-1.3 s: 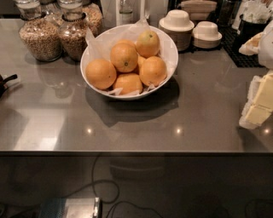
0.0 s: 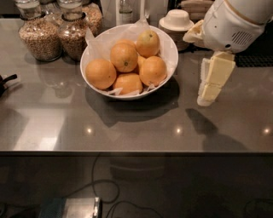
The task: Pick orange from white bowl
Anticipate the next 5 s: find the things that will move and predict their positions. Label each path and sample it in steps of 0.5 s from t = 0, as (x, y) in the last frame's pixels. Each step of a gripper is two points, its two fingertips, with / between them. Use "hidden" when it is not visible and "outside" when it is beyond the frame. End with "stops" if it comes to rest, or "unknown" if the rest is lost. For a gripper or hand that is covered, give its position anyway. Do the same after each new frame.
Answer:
robot gripper: (203, 103)/(185, 39) (177, 95)/(157, 38) (158, 86)/(137, 34) (145, 81)/(124, 34) (141, 82)/(121, 37) (141, 82)/(123, 38) (138, 82)/(120, 39) (133, 82)/(115, 40) (131, 82)/(114, 40) (129, 79)/(115, 44) (131, 75)/(121, 44)

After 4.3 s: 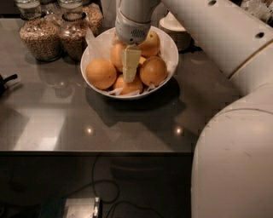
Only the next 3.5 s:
orange: (124, 57) (126, 57) (127, 57) (126, 58) (122, 59) (126, 71) (130, 82) (139, 91)
robot gripper: (128, 80)/(113, 43) (130, 76)/(119, 44) (130, 75)/(121, 45) (128, 76)/(119, 46) (123, 77)/(114, 45) (128, 93)/(116, 53) (133, 109)/(117, 62) (134, 122)/(126, 66)

